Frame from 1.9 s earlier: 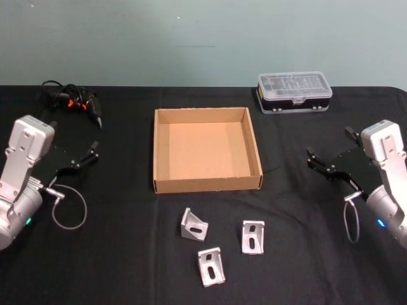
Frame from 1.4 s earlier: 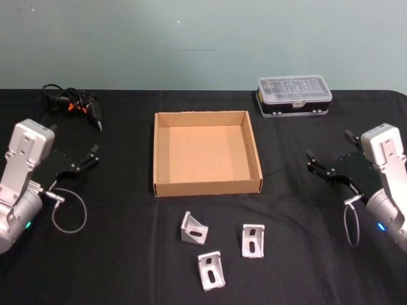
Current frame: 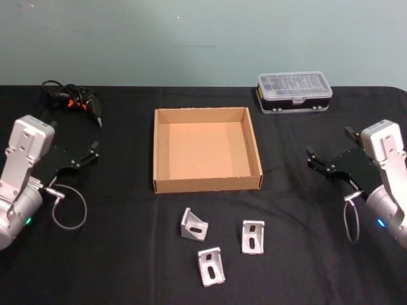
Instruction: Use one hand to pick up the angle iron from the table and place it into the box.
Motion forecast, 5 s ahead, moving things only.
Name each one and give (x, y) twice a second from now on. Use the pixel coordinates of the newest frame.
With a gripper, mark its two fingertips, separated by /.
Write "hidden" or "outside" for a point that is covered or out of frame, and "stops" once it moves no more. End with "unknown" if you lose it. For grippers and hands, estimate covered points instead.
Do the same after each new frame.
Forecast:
silver angle bracket: (253, 238) (253, 238) (253, 238) (253, 238) (253, 238) (253, 238) (253, 238) (253, 238) (253, 238) (253, 238) (250, 230)
robot's right gripper: (311, 151)/(347, 132) (311, 151)/(347, 132) (311, 145)/(346, 122) (292, 179)/(314, 147) (273, 215)/(286, 181) (258, 240)/(266, 204) (250, 244)/(257, 208) (249, 245)/(256, 210) (248, 241)/(254, 215) (249, 233)/(251, 224) (249, 228)/(250, 225)

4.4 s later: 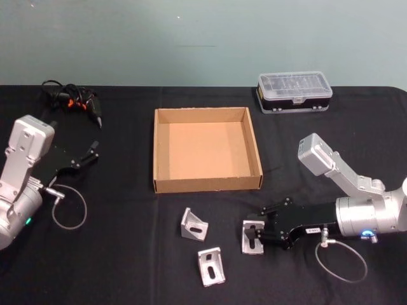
silver angle bracket: (253, 238) (251, 240) (250, 189) (244, 179) (238, 168) (233, 161) (233, 163) stops
robot's right gripper: (249, 234)/(251, 222) (250, 231)/(250, 227) (252, 176)/(253, 173) (246, 138)/(248, 135) (237, 145)/(239, 142) (233, 152)/(236, 147) (228, 152)/(242, 133) (230, 186)/(243, 150) (220, 243)/(222, 201) (217, 265)/(215, 225) (211, 274)/(209, 234)

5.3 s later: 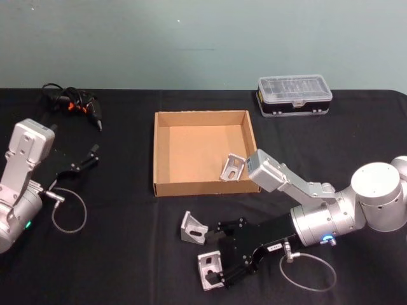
silver angle bracket: (211, 267) (211, 267) (211, 267) (207, 248) (206, 199) (205, 149) (199, 159) (198, 163) stops
robot's right gripper: (210, 276)/(208, 236) (209, 271)/(208, 243) (209, 261)/(209, 252) (207, 239)/(207, 234) (215, 159)/(216, 155) (207, 140)/(209, 136) (200, 150)/(202, 146) (199, 154)/(201, 151) (198, 157)/(205, 145) (205, 152)/(222, 126) (199, 185)/(214, 151)

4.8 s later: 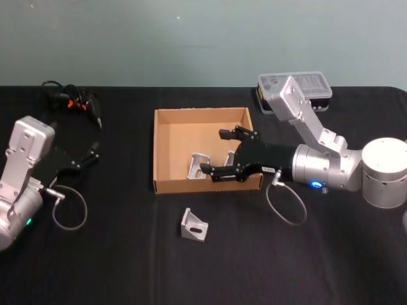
silver angle bracket: (193, 226) (193, 226) (193, 226) (193, 226) (193, 226) (193, 226) (193, 226) (193, 219) (205, 184) (229, 129) (220, 124)
robot's right gripper: (204, 169)/(222, 136) (192, 210)/(205, 174) (188, 236)/(200, 200) (192, 238)/(205, 204) (183, 237)/(195, 203) (177, 239)/(189, 205) (175, 236)/(185, 208) (177, 231)/(183, 214) (188, 188)/(196, 172) (217, 121)/(229, 109) (206, 122)/(218, 112)

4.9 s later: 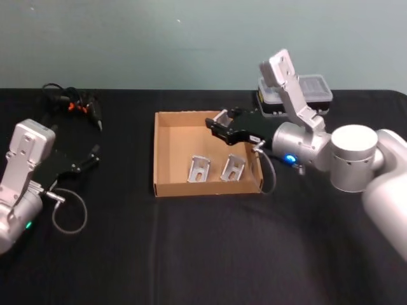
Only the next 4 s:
silver angle bracket: (222, 123) (214, 129) (211, 132) (211, 136) (211, 141) (211, 146) stops
robot's right gripper: (209, 120)/(221, 111) (200, 130)/(211, 120) (199, 134)/(210, 124) (196, 139)/(213, 123) (201, 125)/(227, 103) (240, 126)/(271, 103) (269, 141)/(302, 119) stops

